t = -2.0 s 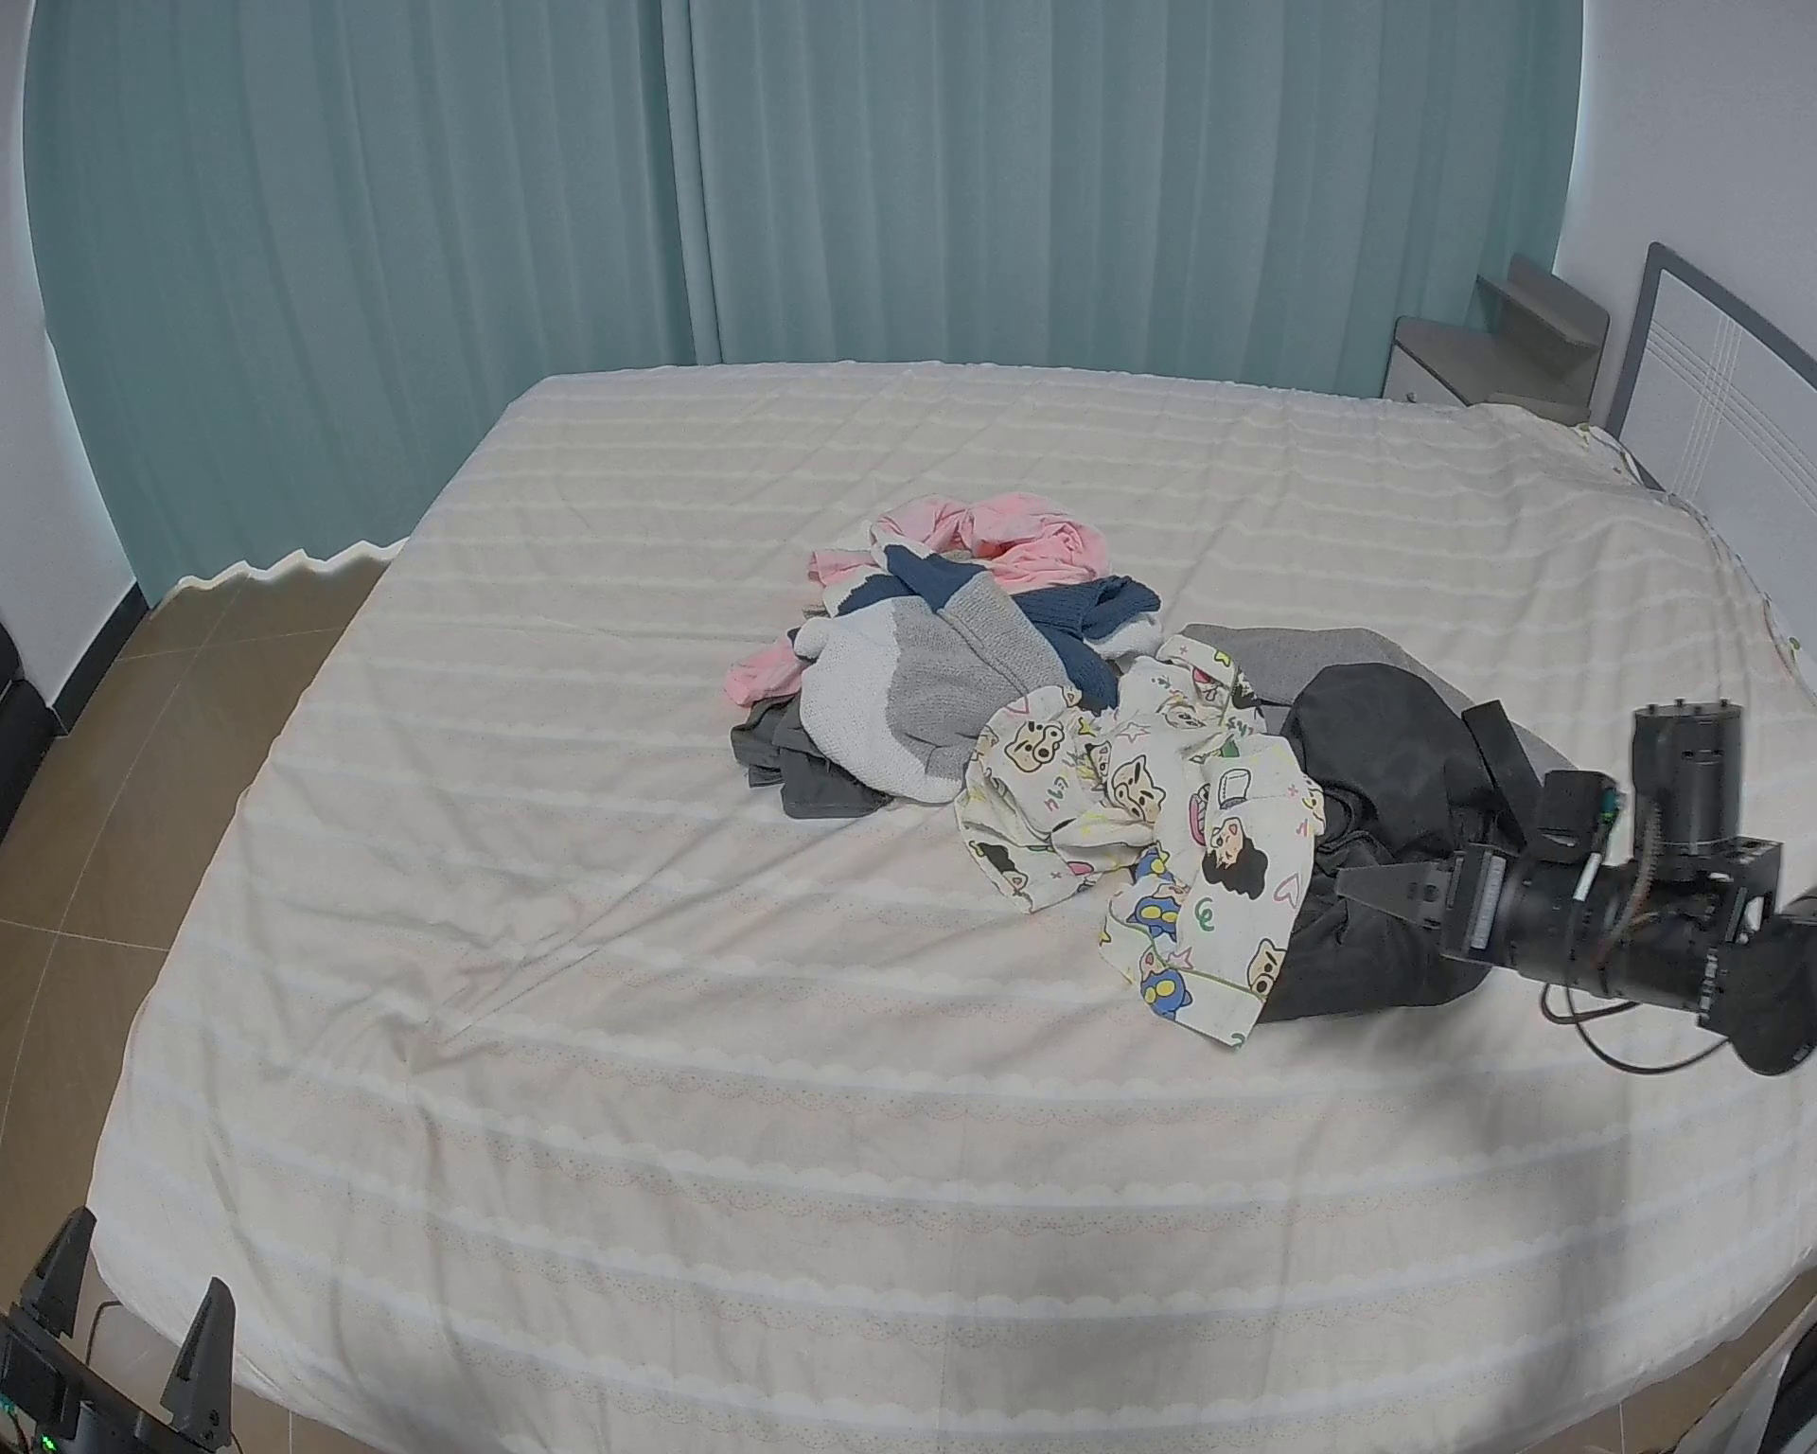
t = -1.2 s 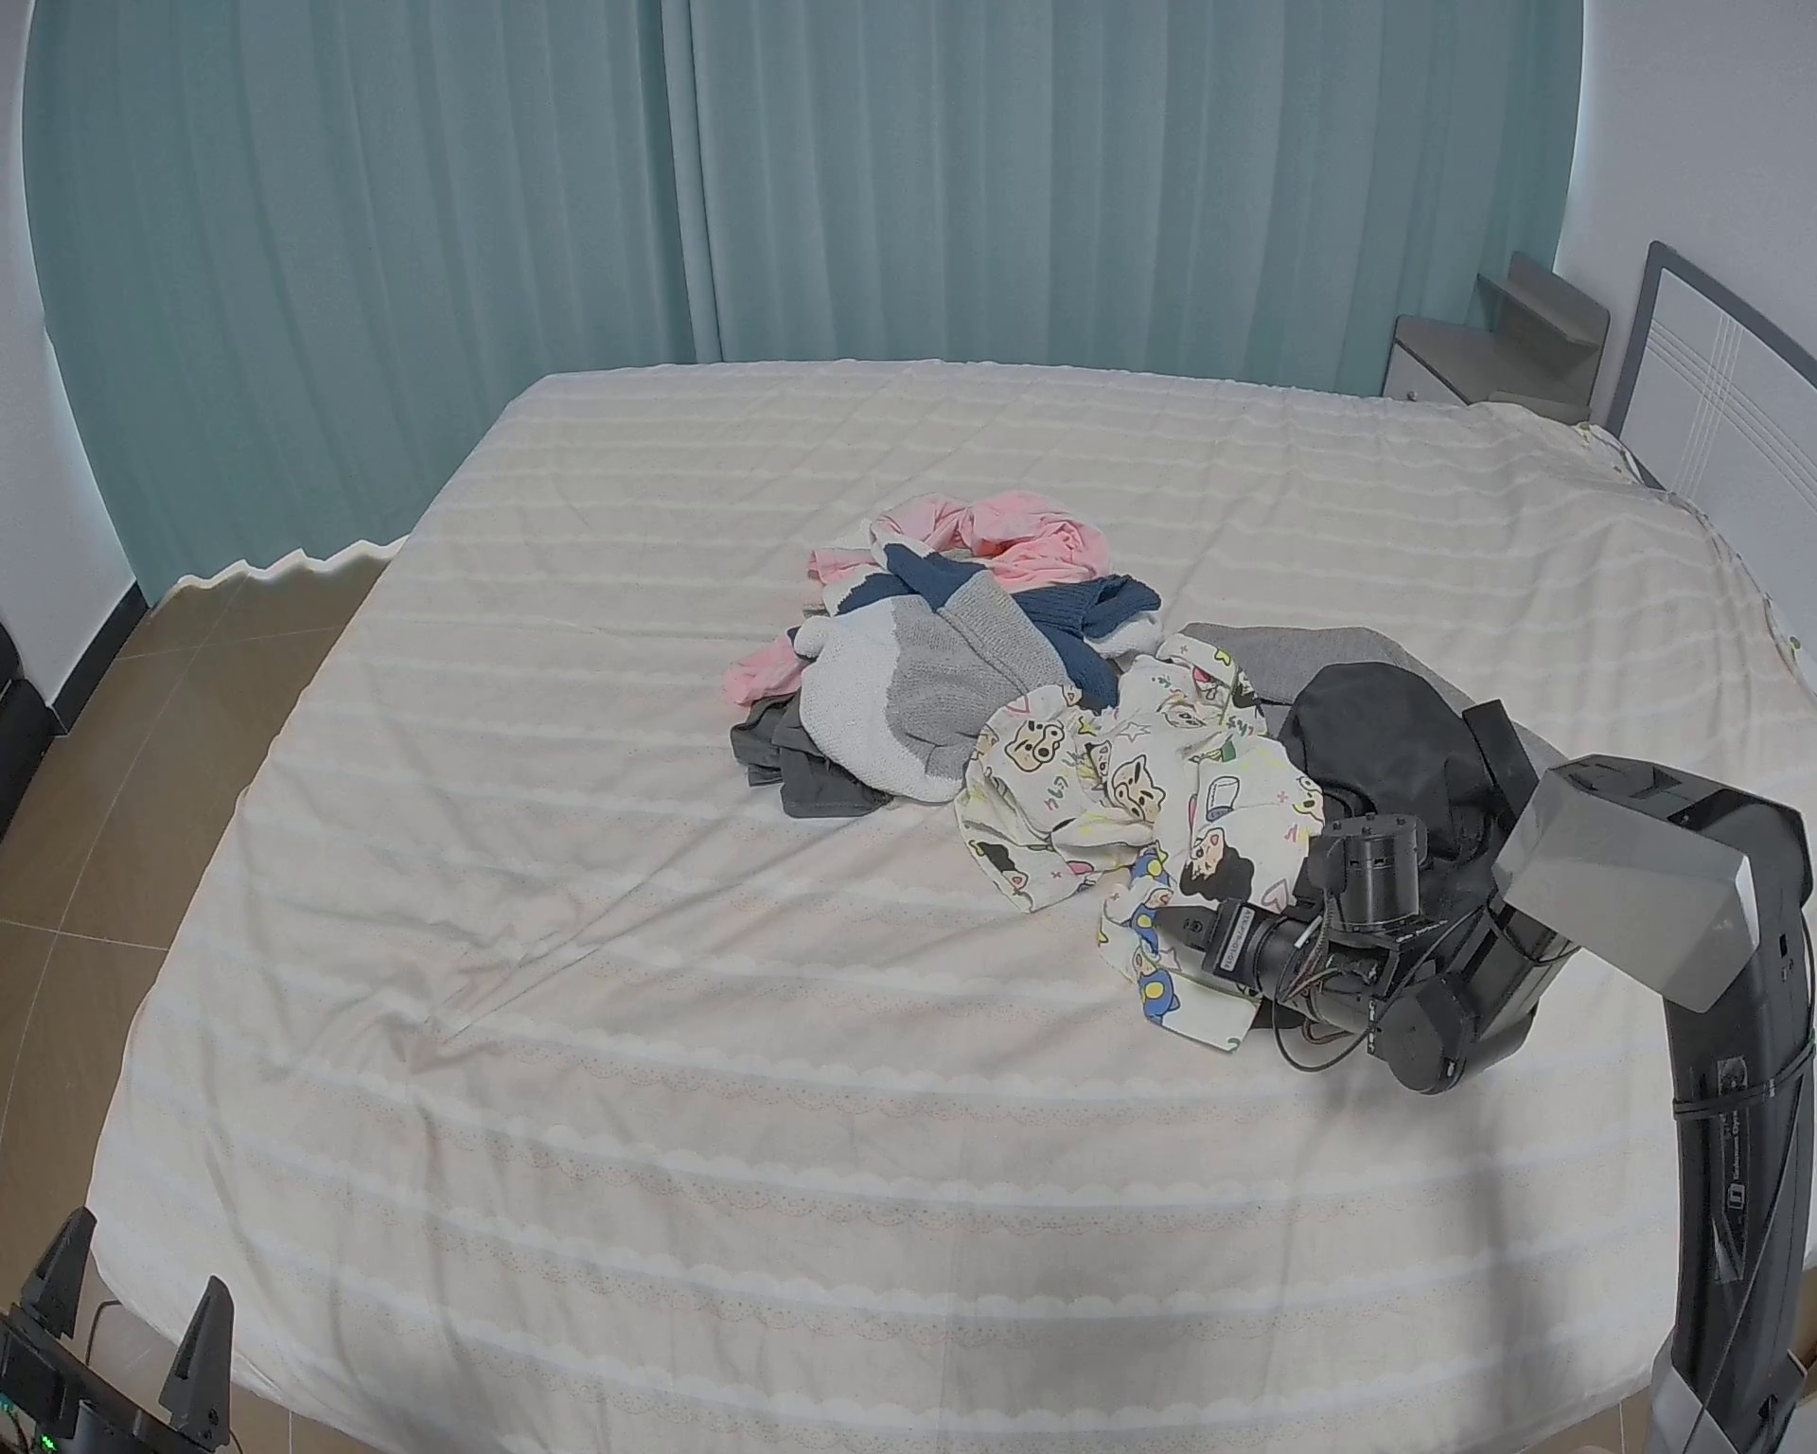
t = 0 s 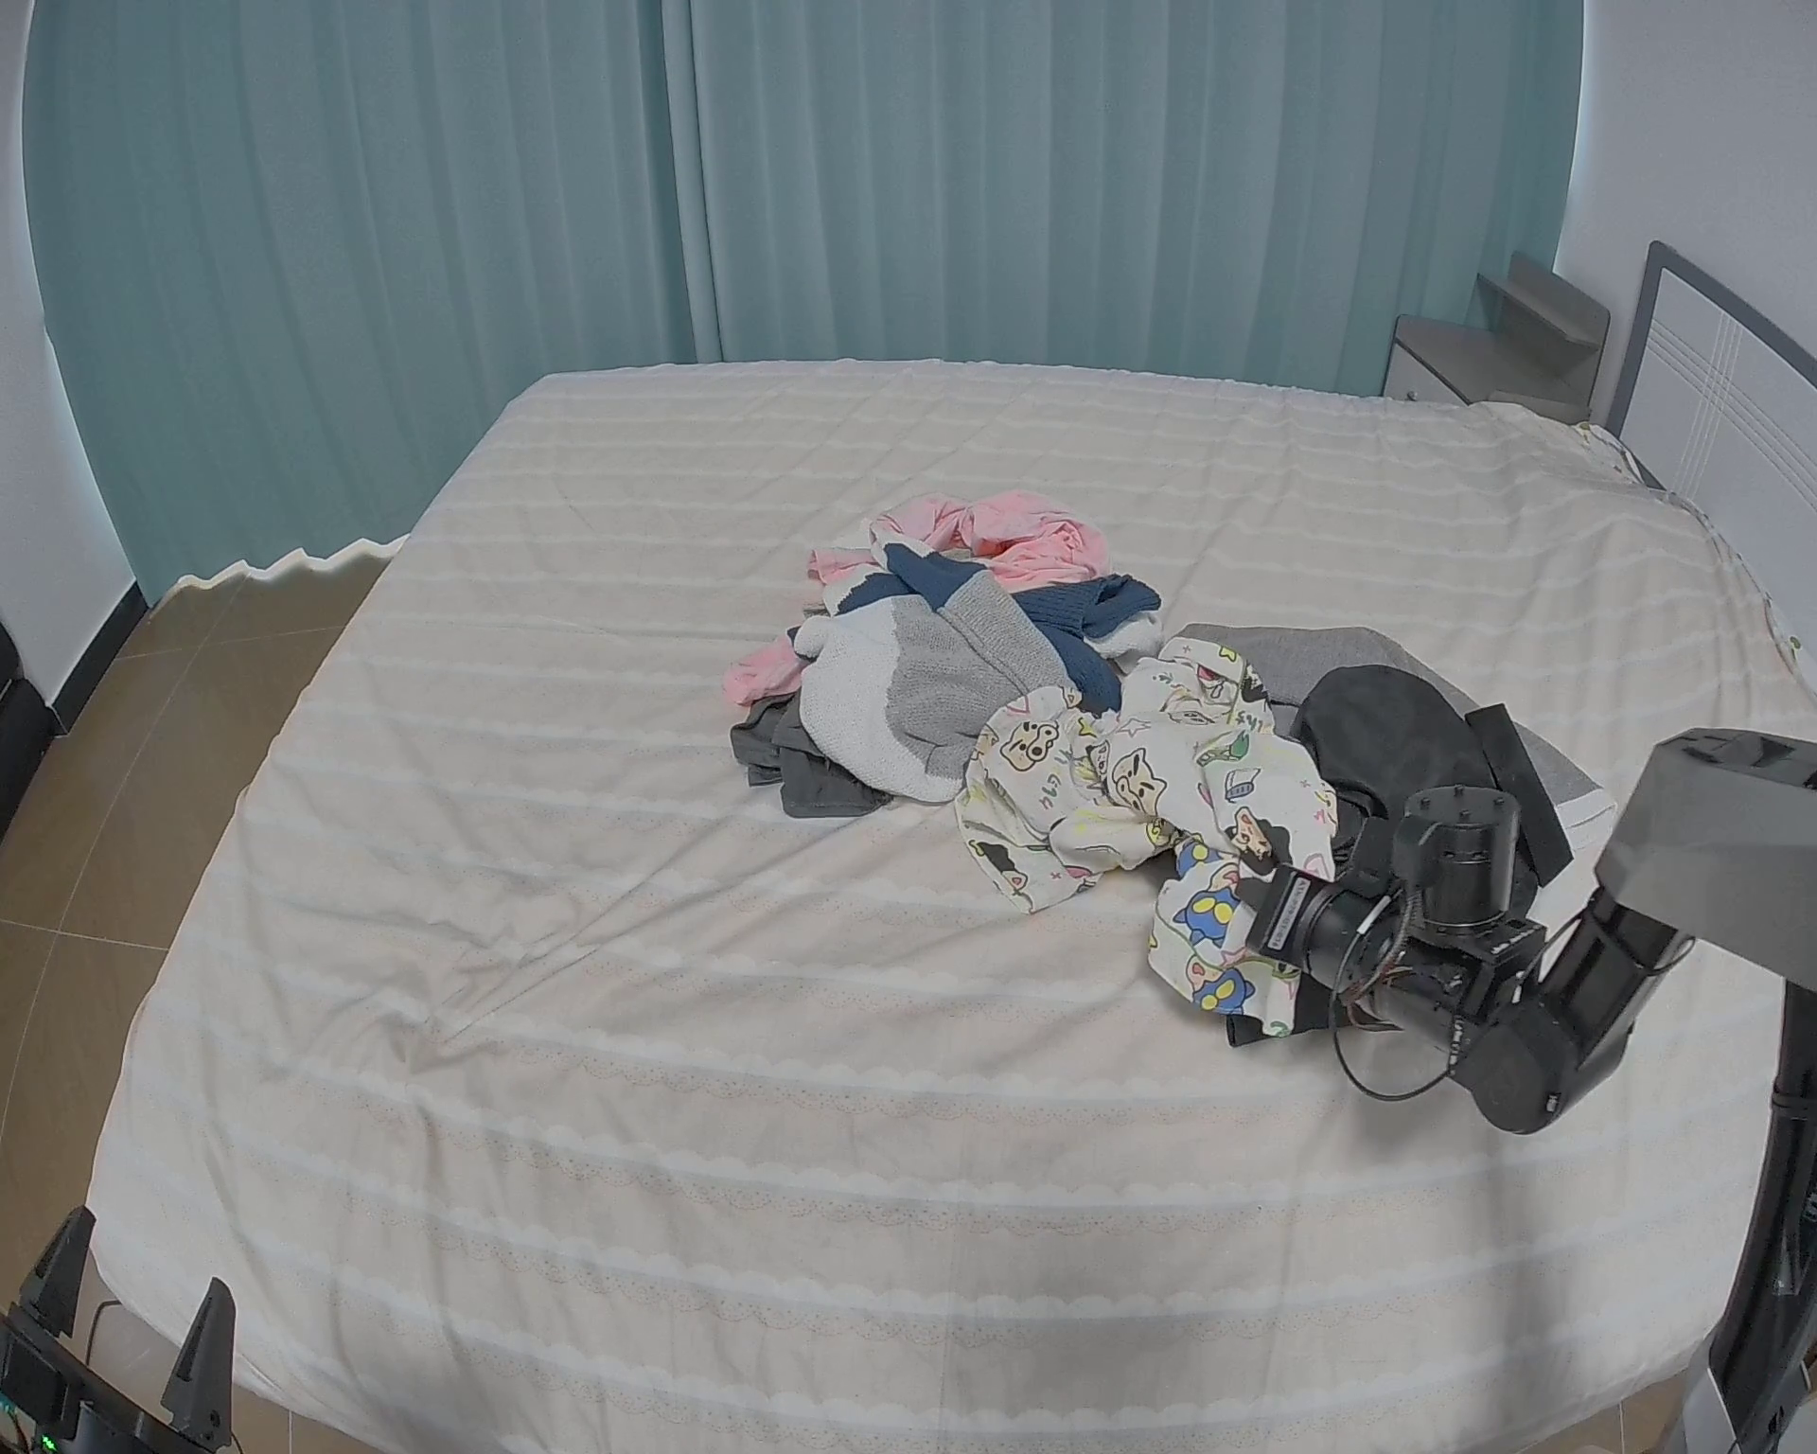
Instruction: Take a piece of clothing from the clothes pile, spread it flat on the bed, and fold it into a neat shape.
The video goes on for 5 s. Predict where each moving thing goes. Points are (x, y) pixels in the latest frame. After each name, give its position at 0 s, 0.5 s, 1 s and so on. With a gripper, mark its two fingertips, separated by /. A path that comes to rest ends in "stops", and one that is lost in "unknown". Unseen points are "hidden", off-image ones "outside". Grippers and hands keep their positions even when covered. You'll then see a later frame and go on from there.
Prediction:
white cartoon-print pajama shirt: (1170, 815) (1241, 860) (1228, 921) (1213, 981) (1203, 1040) (1190, 1089) (1164, 1093) (1153, 1094) (1142, 1096) (1140, 1087) (1162, 1048)
black garment: (1380, 855) (1361, 935) (1325, 1029) (1309, 1059) (1298, 1073) (1288, 1086) (1280, 1090) (1278, 1093) (1276, 1095) (1277, 1100) (1280, 1109)
robot's left gripper: (87, 1222)/(213, 1292) (92, 1217)/(226, 1304) (70, 1152)/(198, 1341) (164, 1232)/(302, 1407) (179, 1260)/(322, 1429) (171, 1257)/(315, 1421) (183, 1266)/(326, 1426) (186, 1270)/(330, 1430) (187, 1272)/(331, 1431) (184, 1264)/(327, 1425) (220, 1221)/(358, 1402)
robot's right gripper: (1240, 872)/(1245, 874) (1350, 770)/(1354, 772) (1392, 781)/(1396, 783) (1290, 958)/(1362, 1011) (1263, 1024)/(1326, 1102) (1305, 1162)/(1361, 1209) (1200, 1165)/(1274, 1207) (1190, 1205)/(1280, 1239) (1140, 1234)/(1239, 1263) (1200, 1210)/(1204, 1211) (1265, 1073)/(1267, 1074)

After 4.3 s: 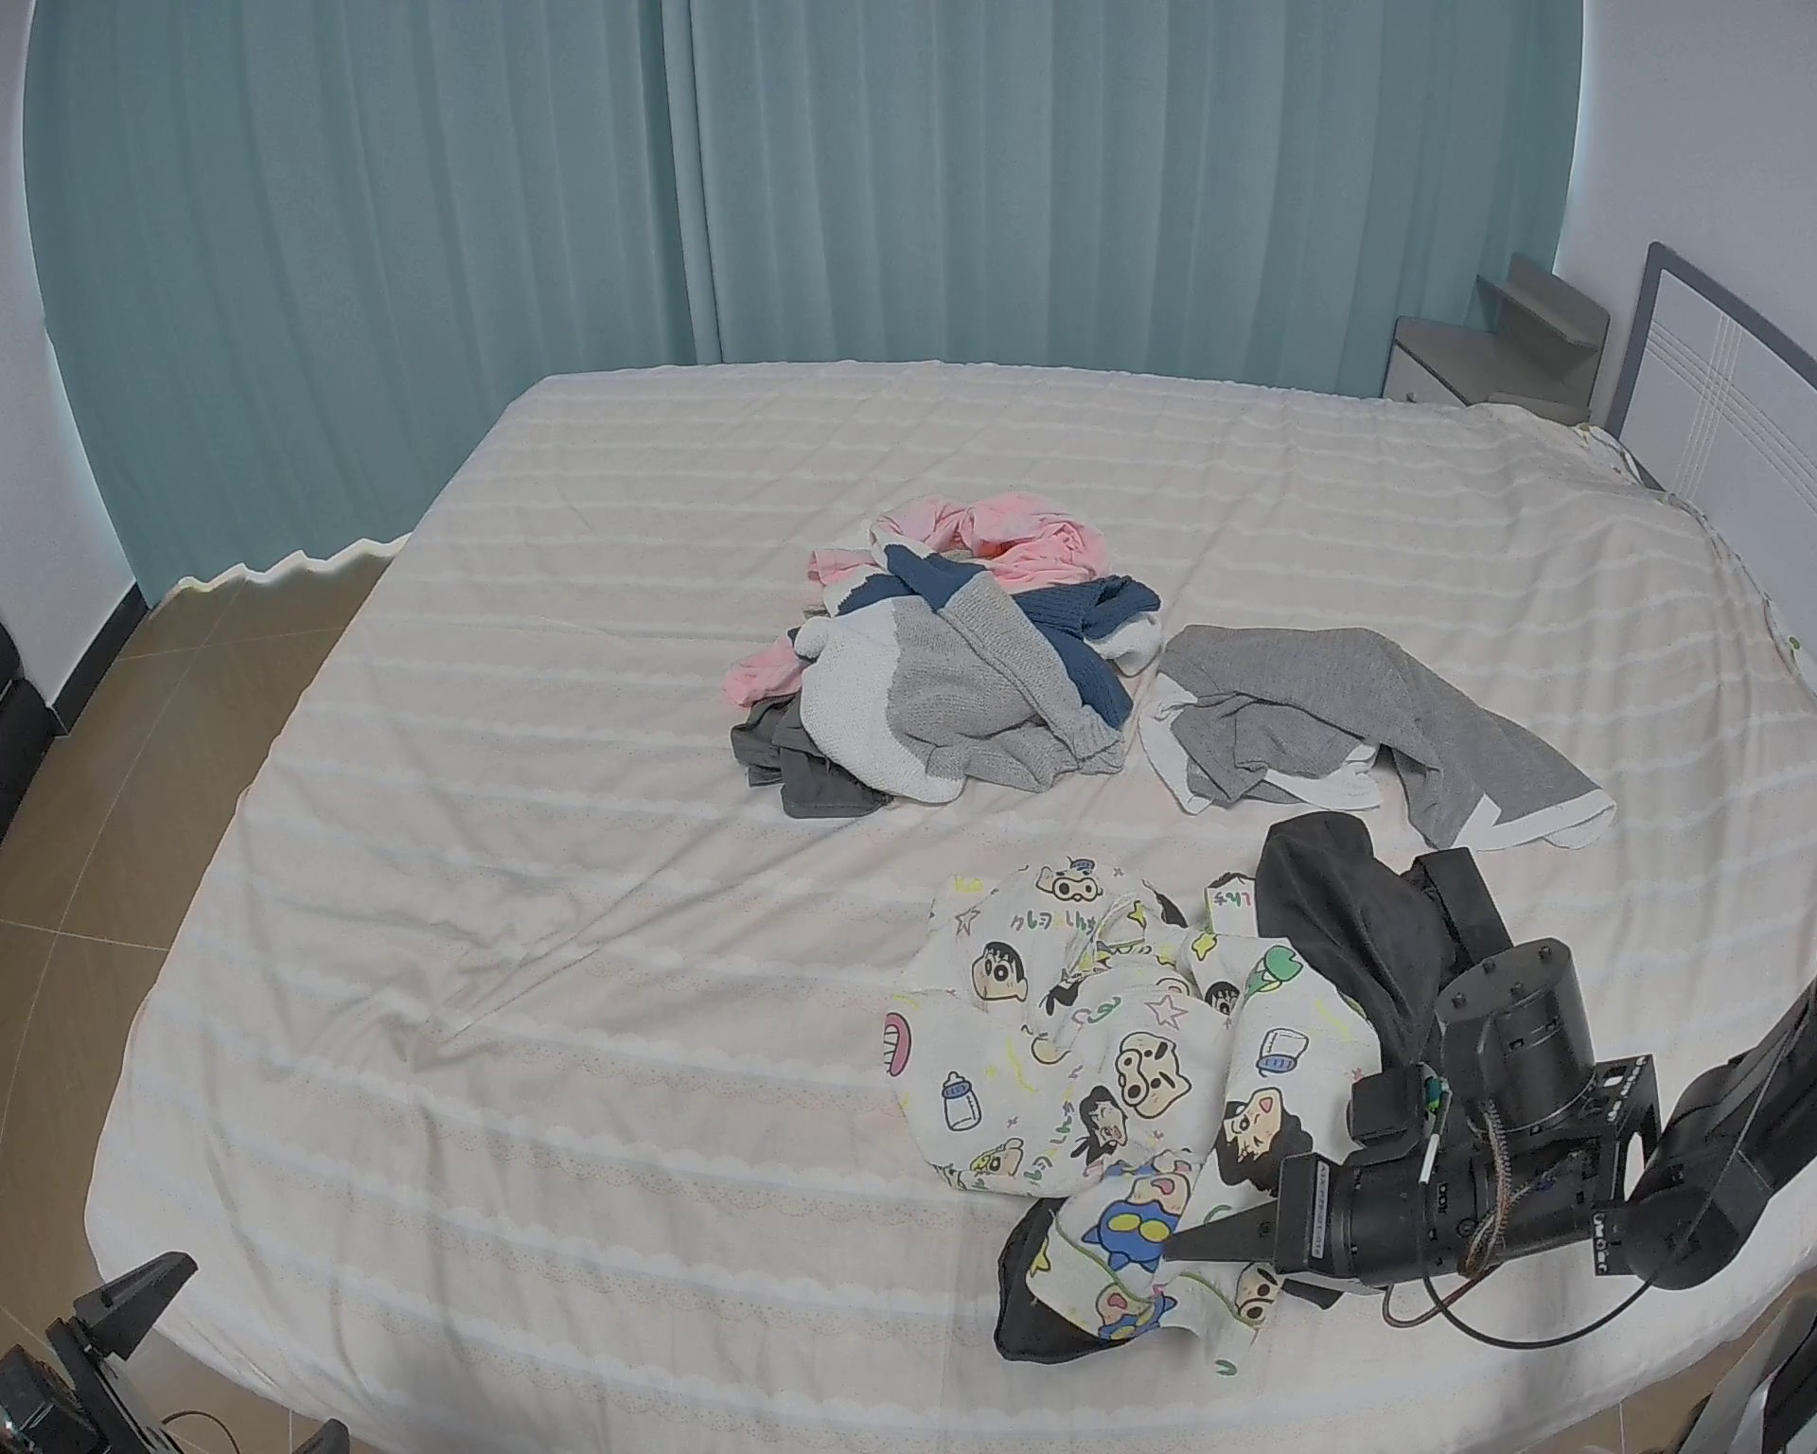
white cartoon-print pajama shirt: (1136, 1096) (1147, 1073) (1183, 1009) (1135, 930) (1081, 884) (1073, 852) (1141, 747) (1229, 710) (1255, 744) (1255, 760) (1255, 767)
robot's left gripper: (185, 1270)/(329, 1430) (191, 1246)/(334, 1420) (356, 1203)/(467, 1404) (713, 1148)/(839, 1321) (838, 1259)/(971, 1409) (885, 1240)/(1051, 1366) (861, 1203)/(1035, 1278) (781, 1122)/(953, 1179) (704, 1104)/(875, 1185) (754, 1151)/(920, 1245) (790, 1083)/(959, 1154)
robot's right gripper: (1163, 1232)/(1193, 1240) (1246, 1153)/(1248, 1154) (1279, 916)/(1279, 919) (1215, 631)/(1213, 637) (1102, 413)/(1102, 424) (1082, 398)/(1083, 408) (1241, 147)/(1237, 164) (1419, 109)/(1410, 126) (1429, 155)/(1422, 169) (1414, 178)/(1408, 192) (1410, 191)/(1404, 204)

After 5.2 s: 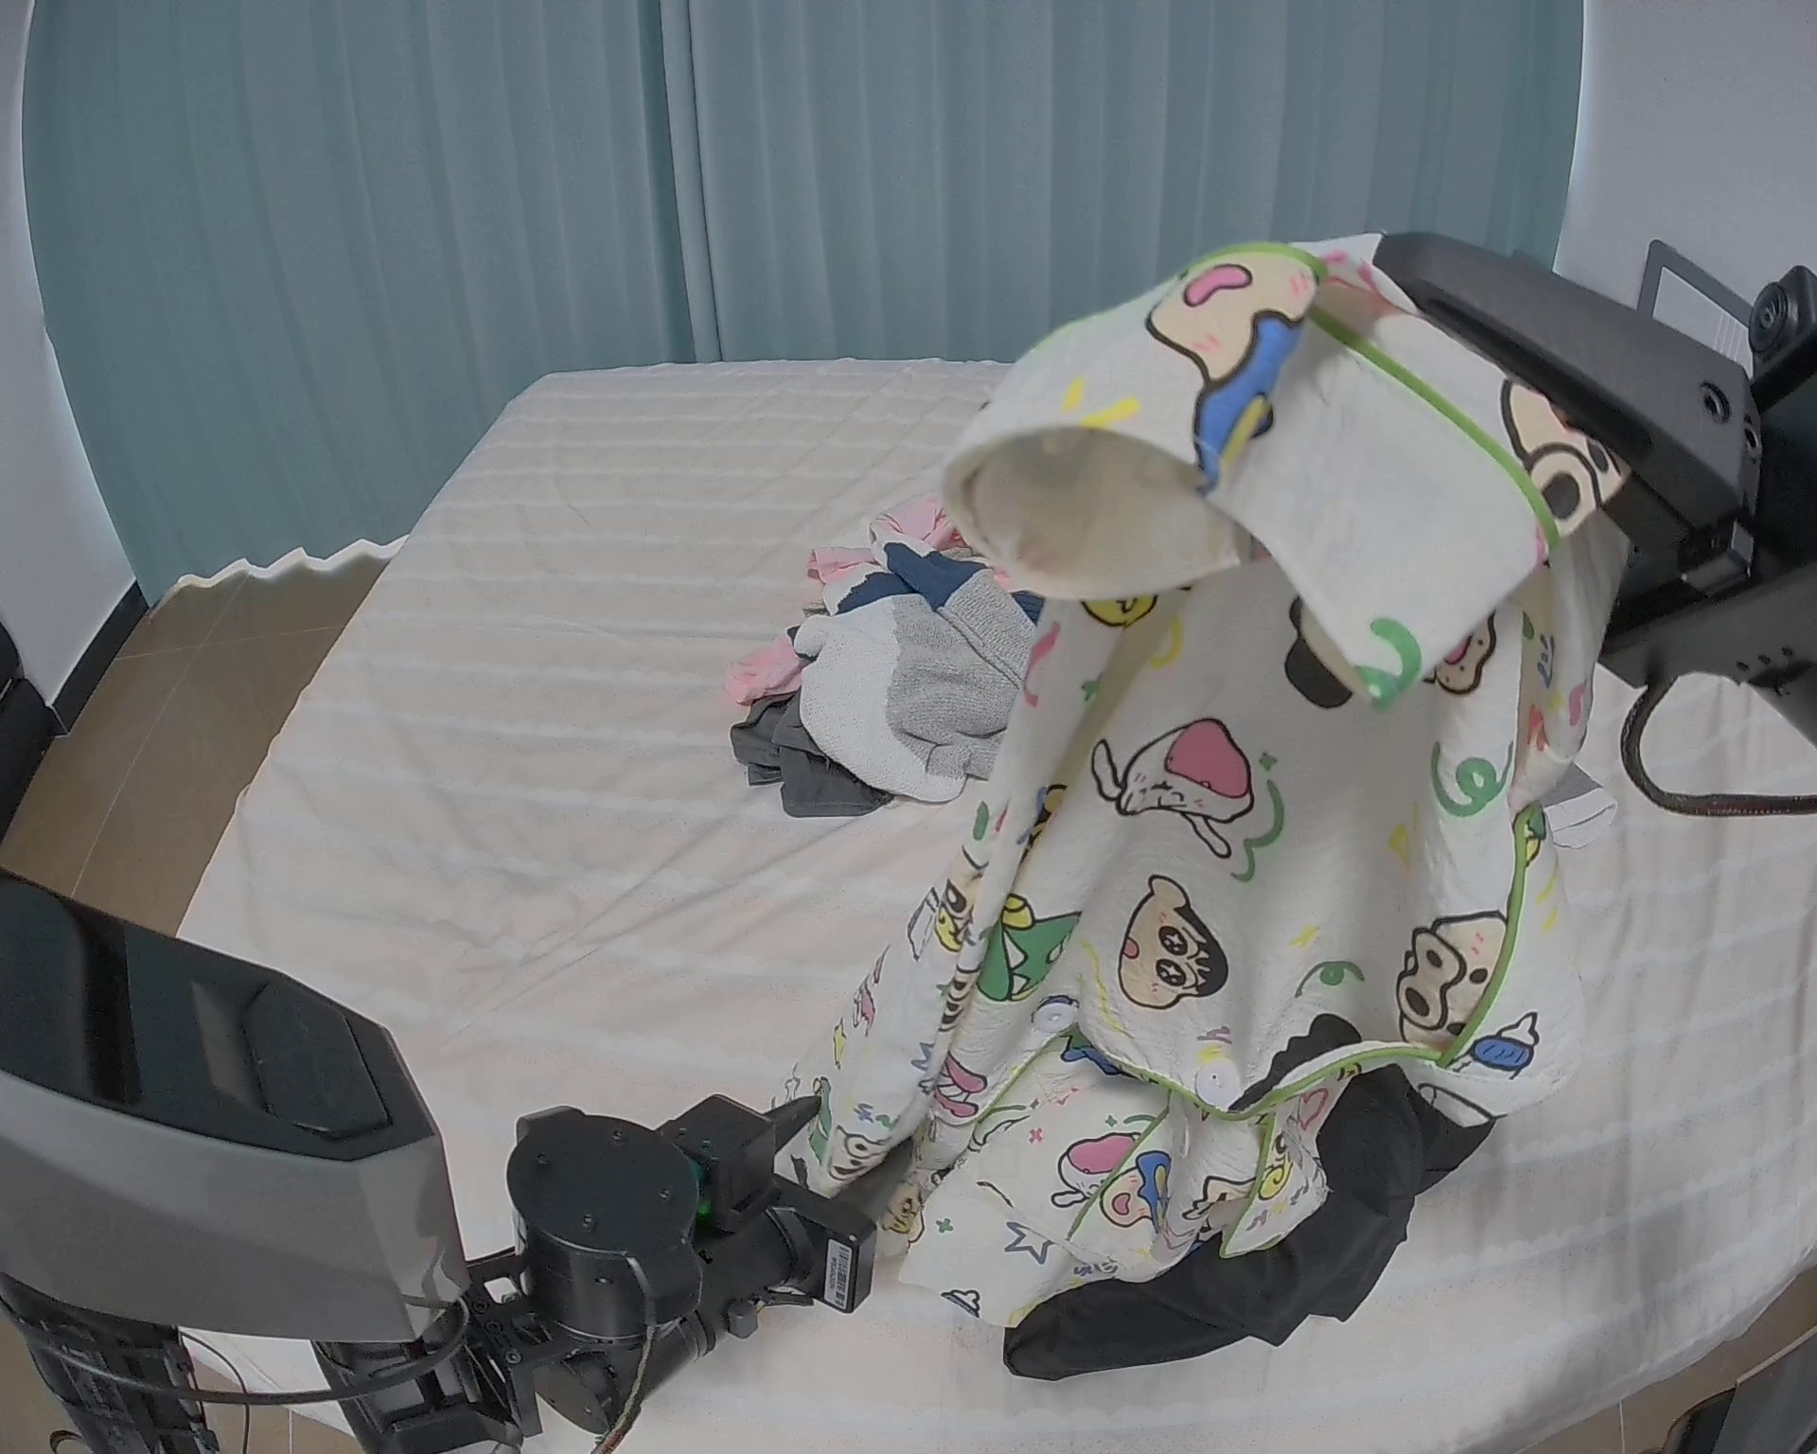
white cartoon-print pajama shirt: (1255, 767) (1266, 835) (1194, 857) (1122, 880) (1093, 884) (1085, 889) (1065, 893) (1045, 873) (1025, 843) (1006, 813) (1022, 787)
black garment: (1280, 1119) (1280, 1119) (1279, 1112) (1278, 1105) (1267, 1051) (1257, 1008) (1296, 999) (1379, 988) (1472, 974) (1566, 960) (1587, 948)
robot's left gripper: (808, 1099)/(902, 1138) (756, 1072)/(764, 1075) (515, 856)/(522, 857) (351, 783)/(358, 783) (315, 769)/(321, 769) (298, 769)/(304, 768) (286, 760)/(292, 759) (259, 736)/(265, 735) (197, 667)/(203, 665) (168, 633)/(174, 630) (161, 635)/(167, 633)
robot's right gripper: (1414, 196)/(1408, 210) (1413, 309)/(1409, 320) (1456, 393)/(1453, 401) (1514, 364)/(1510, 373) (1536, 386)/(1531, 395) (1517, 435)/(1513, 443) (1506, 442)/(1502, 451) (1497, 439)/(1493, 447) (1503, 422)/(1500, 430) (1508, 396)/(1504, 404) (1584, 372)/(1579, 380)

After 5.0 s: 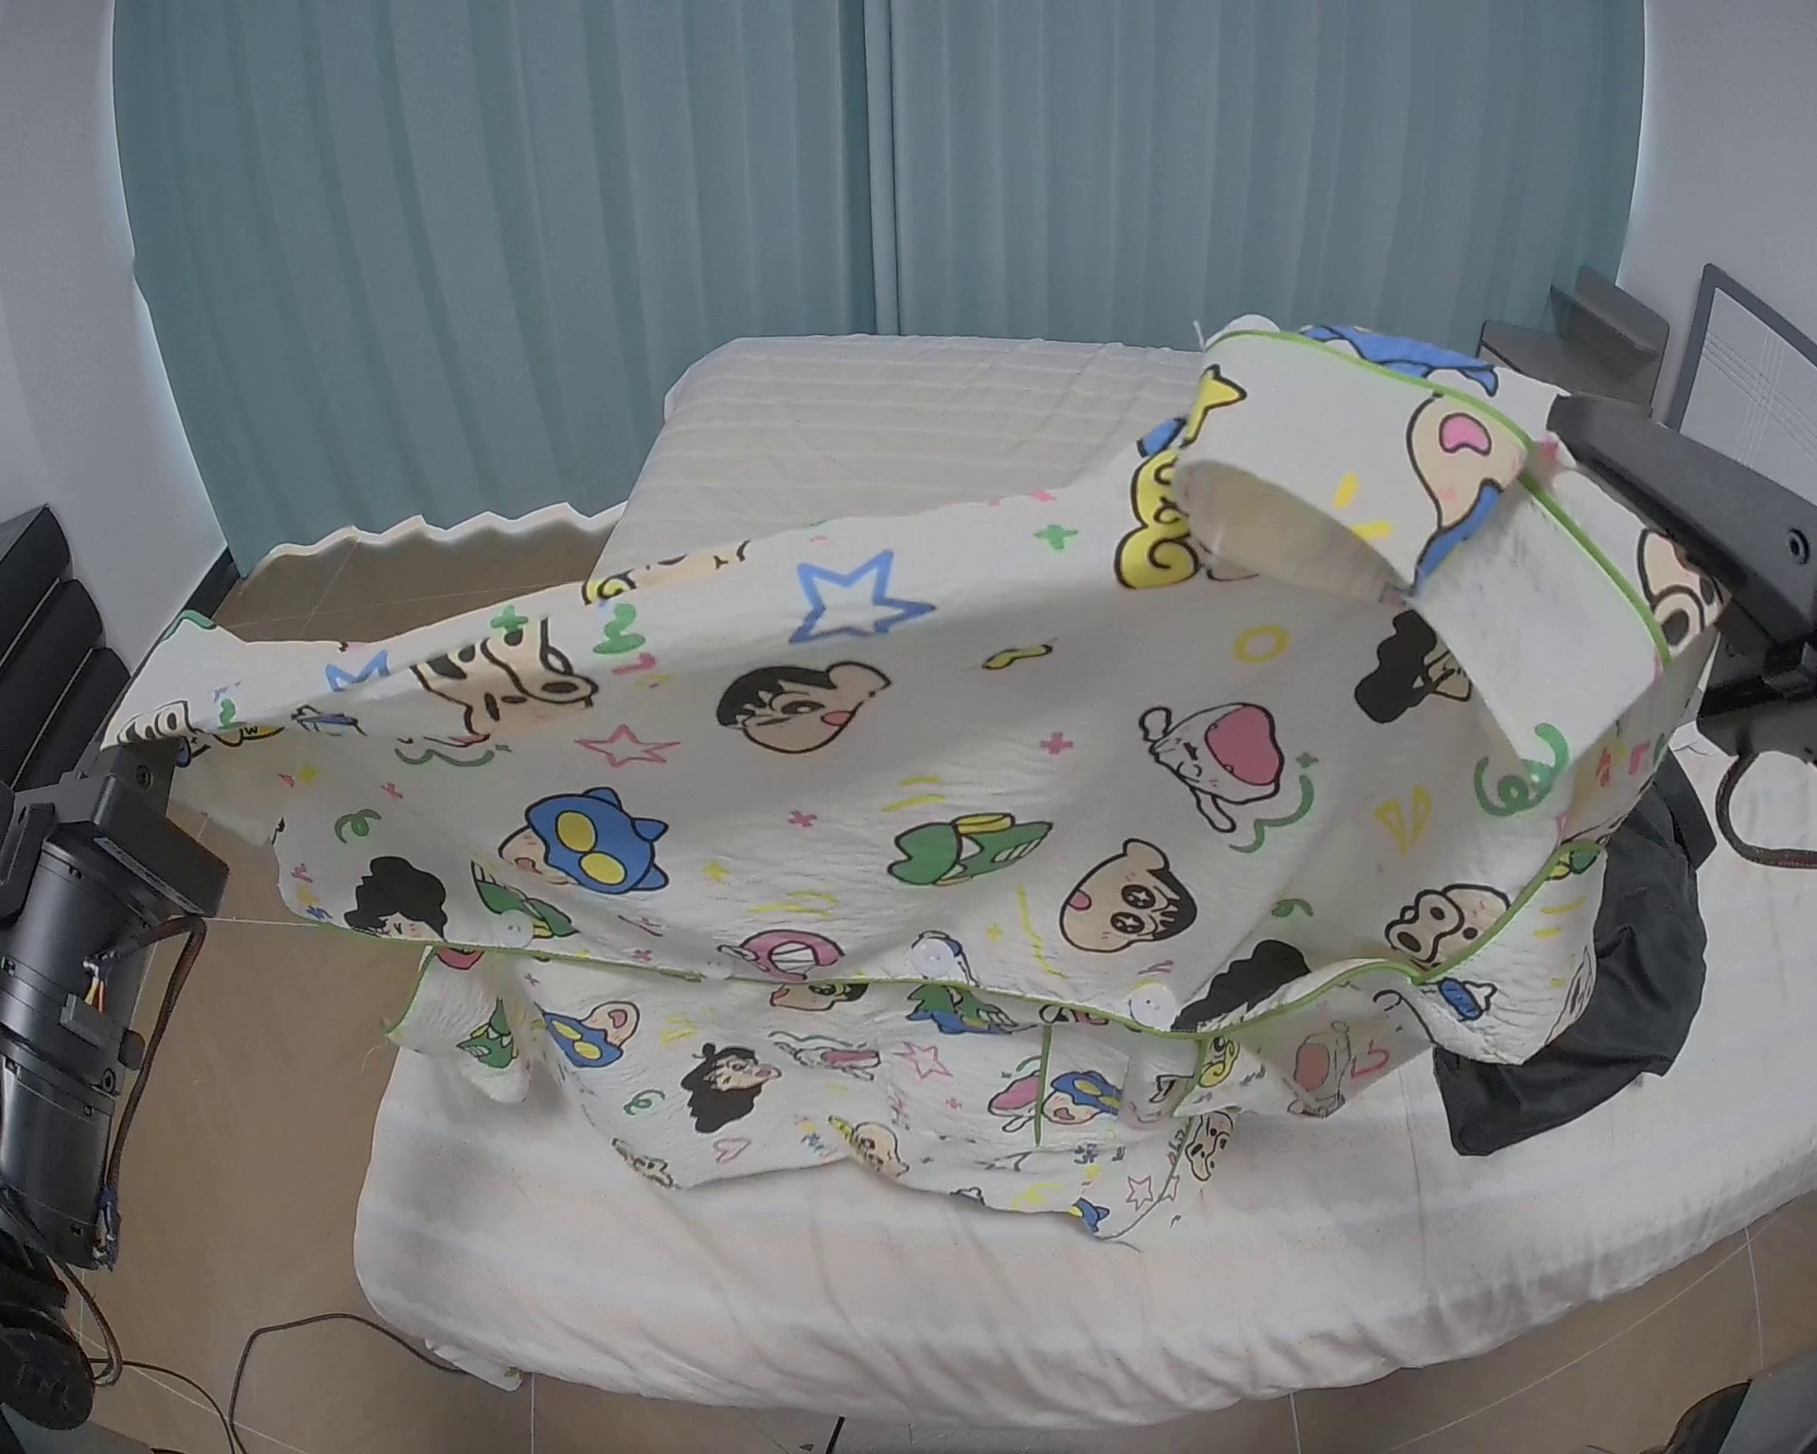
white cartoon-print pajama shirt: (1022, 787) (1036, 790) (1016, 866) (1033, 933) (1037, 936) (1003, 966) (970, 1002) (946, 1023) (929, 1041) (912, 1059) (906, 1067)
black garment: (1587, 948) hidden hidden hidden (1537, 834) (1570, 911) (1604, 1009) (1627, 1071) stops
robot's left gripper: (161, 635)/(167, 633) (154, 640)/(159, 638) (162, 668)/(167, 666) (251, 722)/(257, 721) (352, 701)/(360, 700) (416, 673)/(423, 672) (481, 682)/(488, 681) (515, 730)/(522, 729) (548, 720)/(554, 719) (567, 737)/(573, 736) (492, 739)/(605, 700)
robot's right gripper: (1584, 372)/(1579, 380) (1683, 430)/(1675, 436) (1690, 475)/(1681, 481) (1565, 571)/(1560, 576) (1450, 517)/(1449, 522) (1370, 504)/(1371, 509) (1249, 551)/(1251, 554) (1180, 589)/(1183, 592) (1142, 636)/(1145, 638) (1112, 697)/(1115, 699) (1122, 655)/(1200, 710)

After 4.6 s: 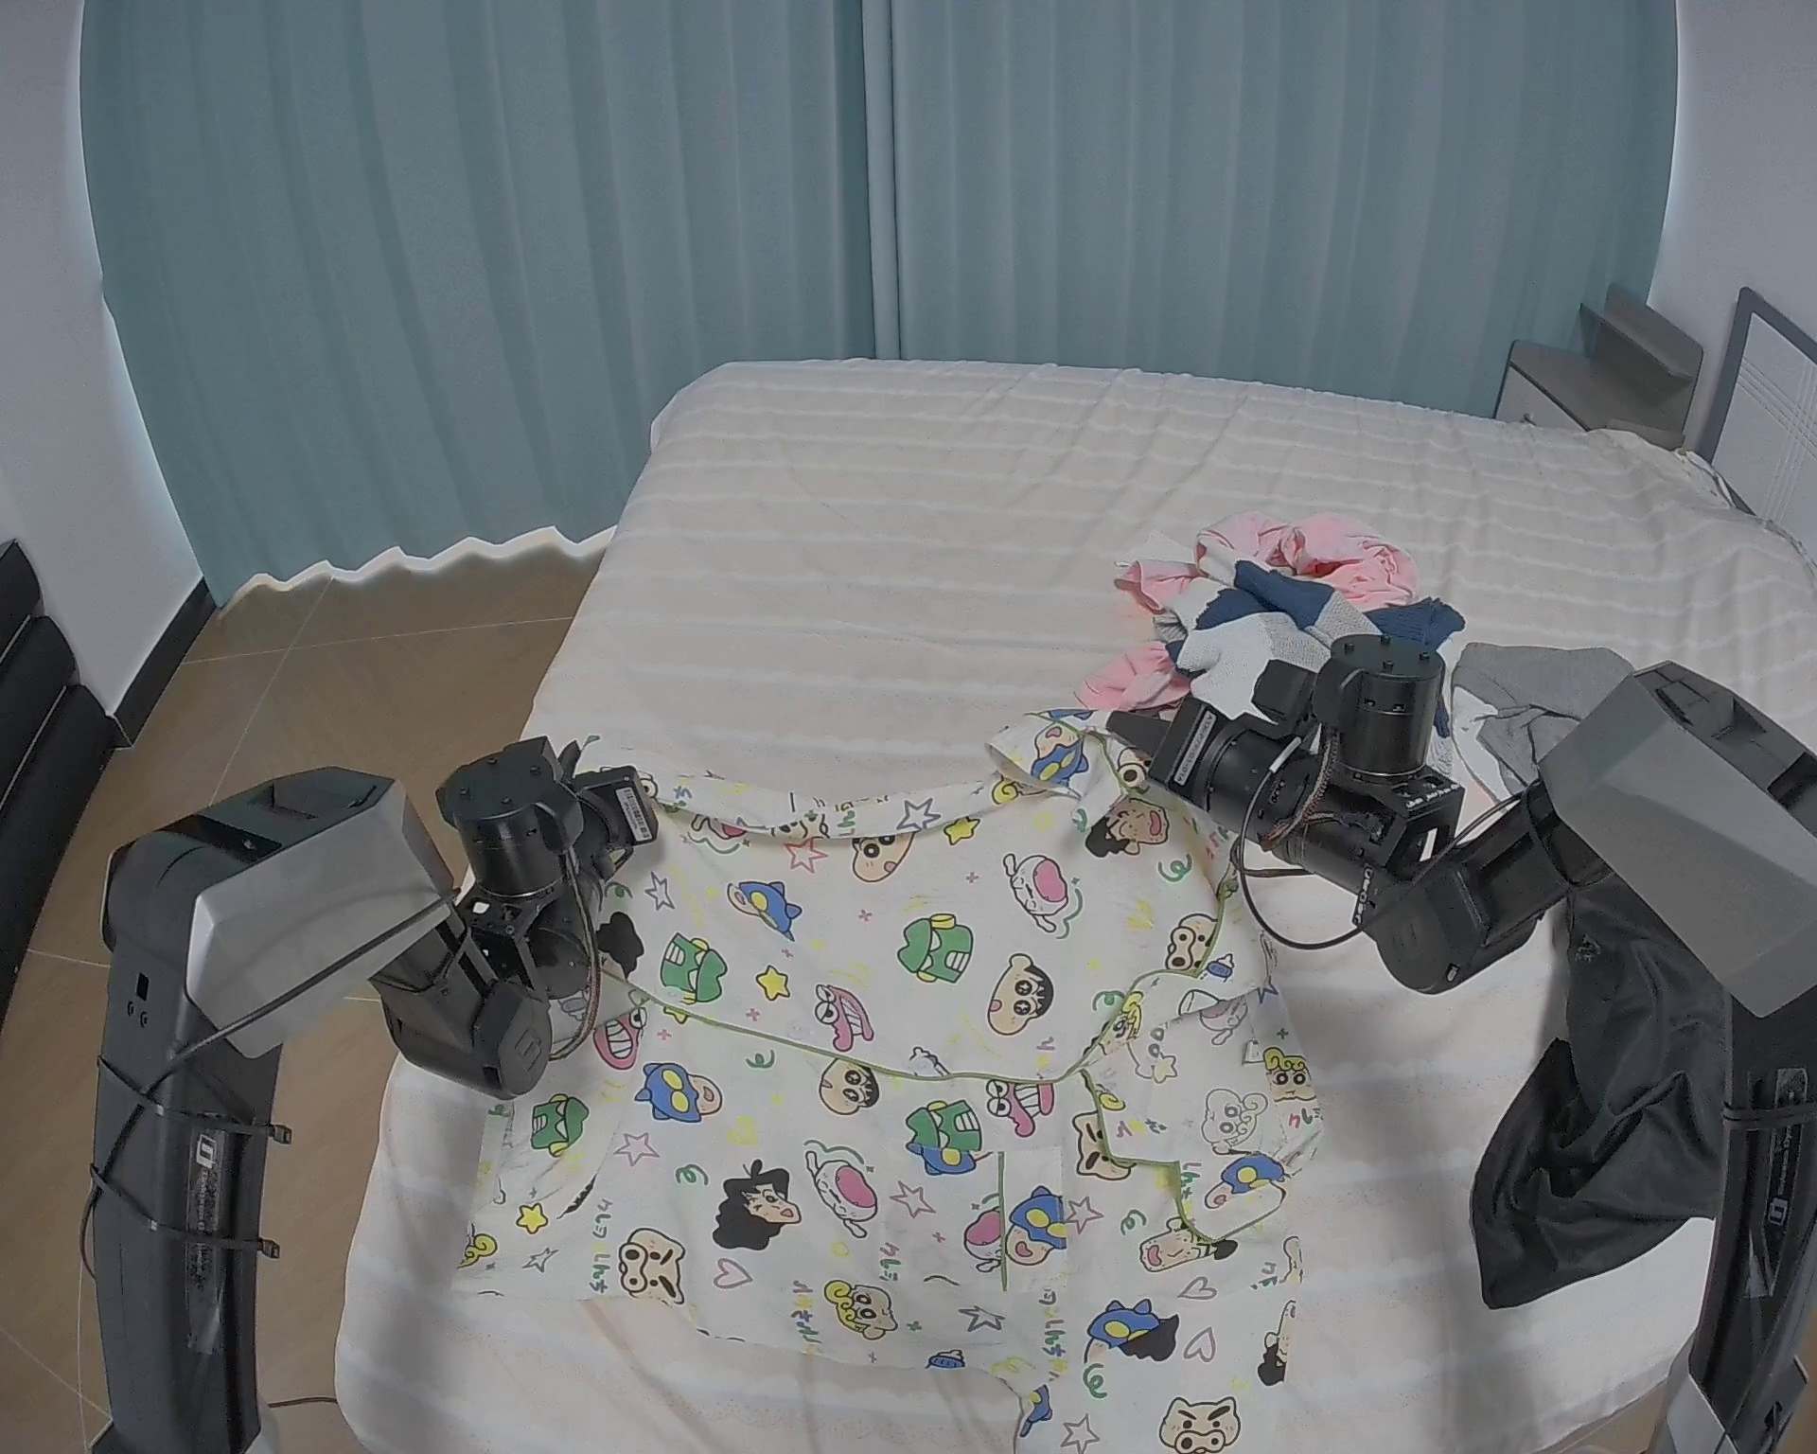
white cartoon-print pajama shirt: (908, 1062) (906, 1069) (903, 1075) (903, 1076) (903, 1076) (898, 1074) (891, 1072) (866, 1074) (829, 1081) (806, 1085) (806, 1085)
black garment: (1630, 1079) (1630, 1079) (1630, 1079) (1630, 1079) (1630, 1079) (1625, 1077) (1618, 1075) (1598, 1078) (1568, 1086) (1549, 1090) (1548, 1090)
robot's left gripper: (567, 745)/(581, 741) (474, 735)/(585, 694) (418, 789)/(523, 743) (407, 900)/(515, 843) (413, 1030)/(515, 968) (453, 1079)/(552, 1015) (476, 1095)/(574, 1029) stops
robot's right gripper: (1113, 707)/(1123, 712) (1140, 646)/(1217, 704) (1278, 668)/(1349, 741) (1529, 736)/(1602, 813) (1728, 1043)/(1814, 1049) (1736, 1075)/outside (1701, 1128)/(1786, 1141) (1682, 1137)/(1766, 1150) (1602, 1130)/(1689, 1148) (1548, 1154)/(1643, 1167) (1563, 1164)/(1588, 1168)

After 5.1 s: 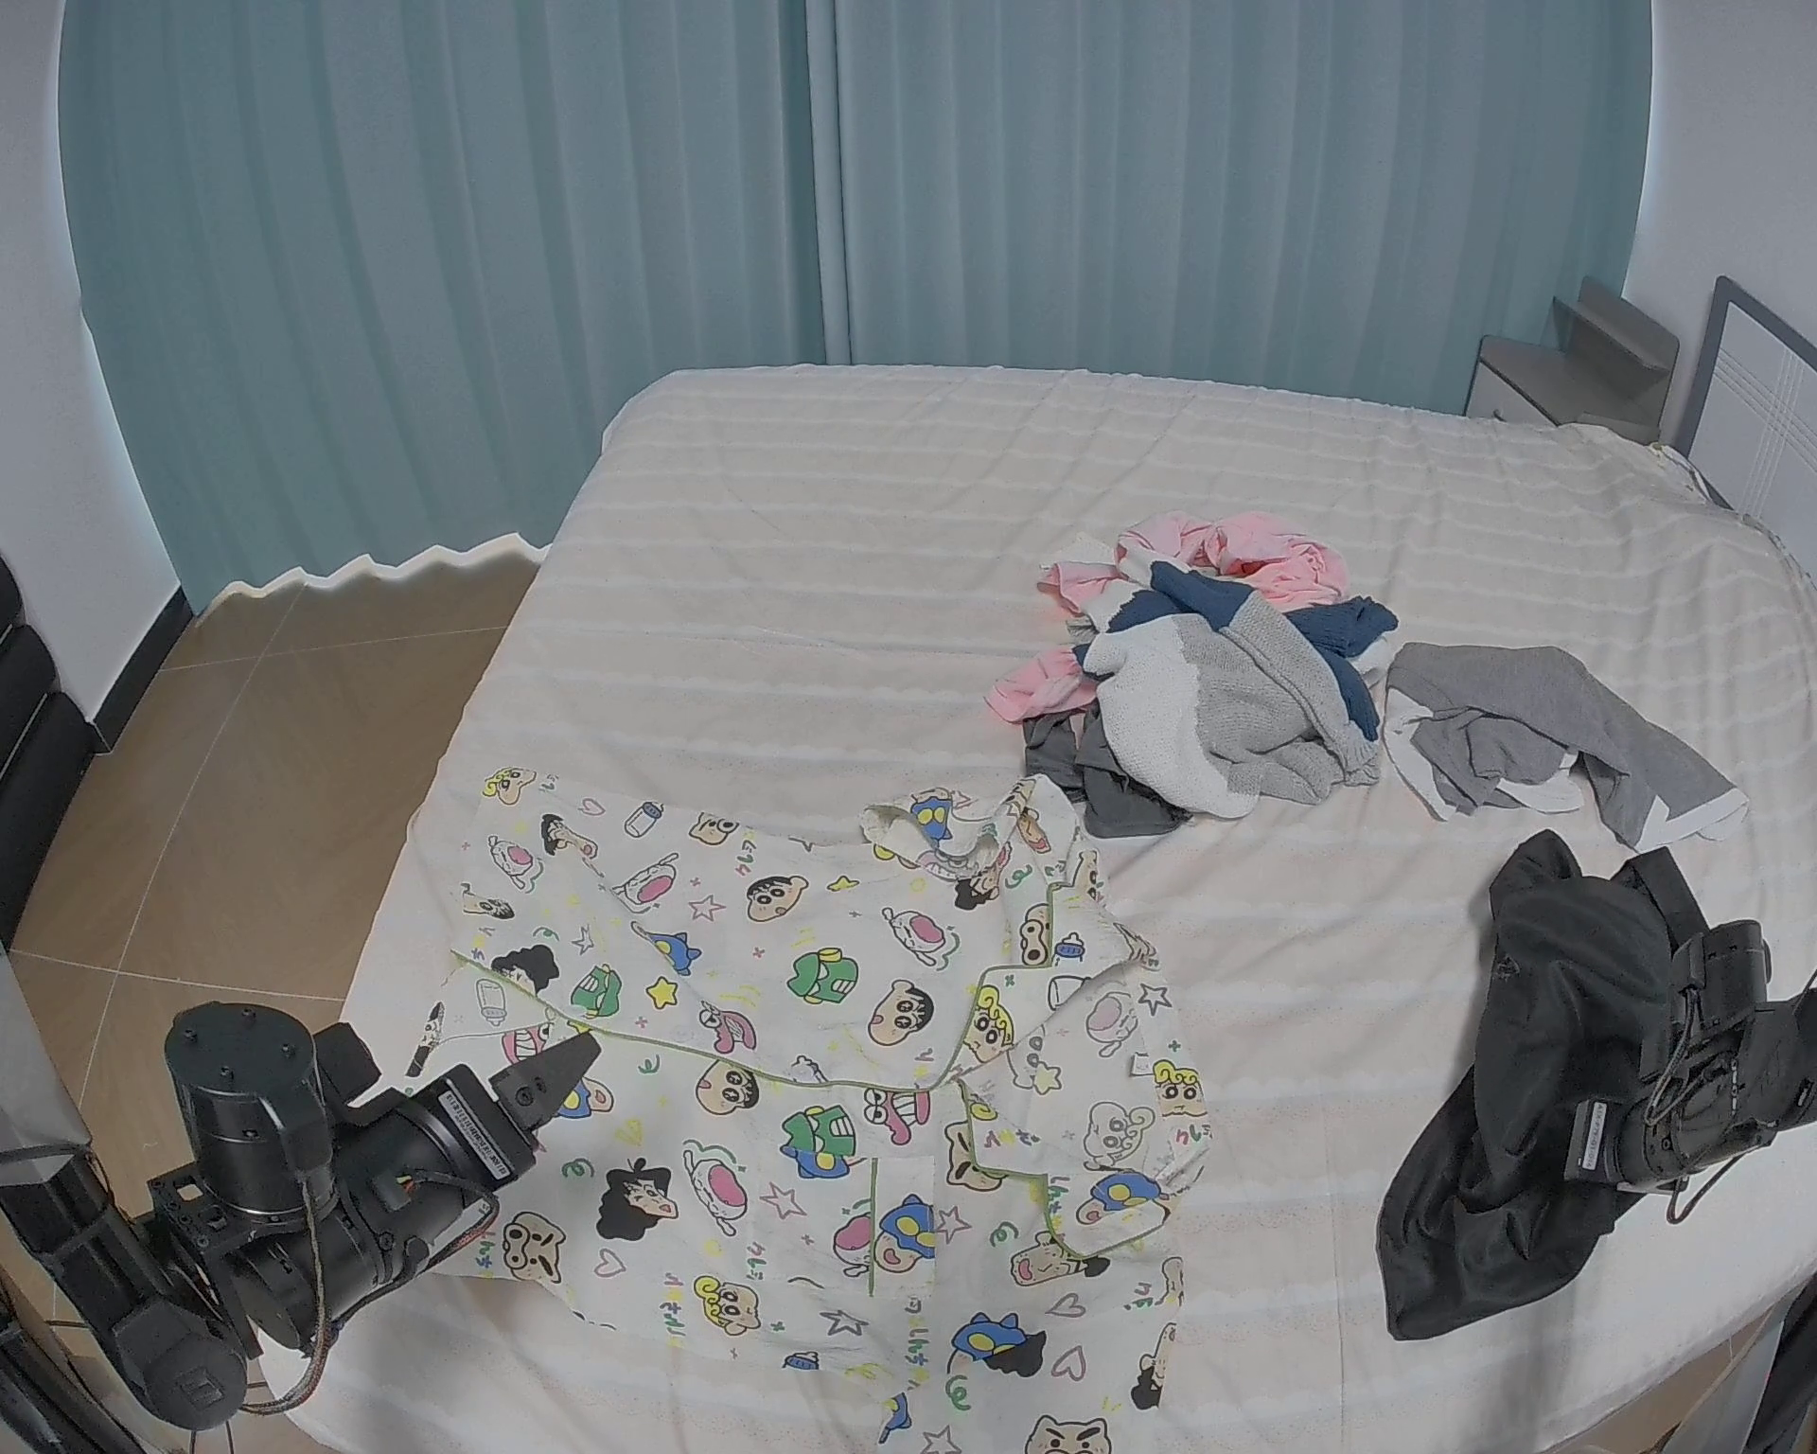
white cartoon-print pajama shirt: (806, 1085) (806, 1085) (806, 1085) (806, 1085) (806, 1085) (806, 1085) (806, 1085) (812, 1067) (821, 1037) (826, 1020) (826, 1020)
black garment: (1547, 1090) (1607, 889) (1664, 672) (1684, 771) (1675, 830) (1669, 841) (1669, 841) (1662, 826) (1649, 801) (1641, 787) (1641, 787)
robot's left gripper: (480, 1106)/(579, 1041) (479, 1106)/(578, 1041) (478, 1106)/(577, 1041) (478, 1106)/(576, 1040) (478, 1106)/(576, 1040) (478, 1106)/(577, 1040) (462, 1097)/(563, 1033) (436, 1075)/(539, 1013) (403, 1077)/(510, 1020) (369, 999)/(475, 967) (405, 997)/(501, 965)
robot's right gripper: (1568, 1160)/(1575, 1161) (1619, 882)/(1623, 886) (1803, 490)/(1807, 495) (1797, 577)/(1805, 588) (1700, 674)/(1769, 750) (1659, 772)/(1726, 854) (1553, 889)/(1625, 970) (1291, 1028)/(1400, 1084) (1225, 1151)/(1344, 1182) (1212, 1168)/(1333, 1191) (1217, 1184)/(1338, 1203)

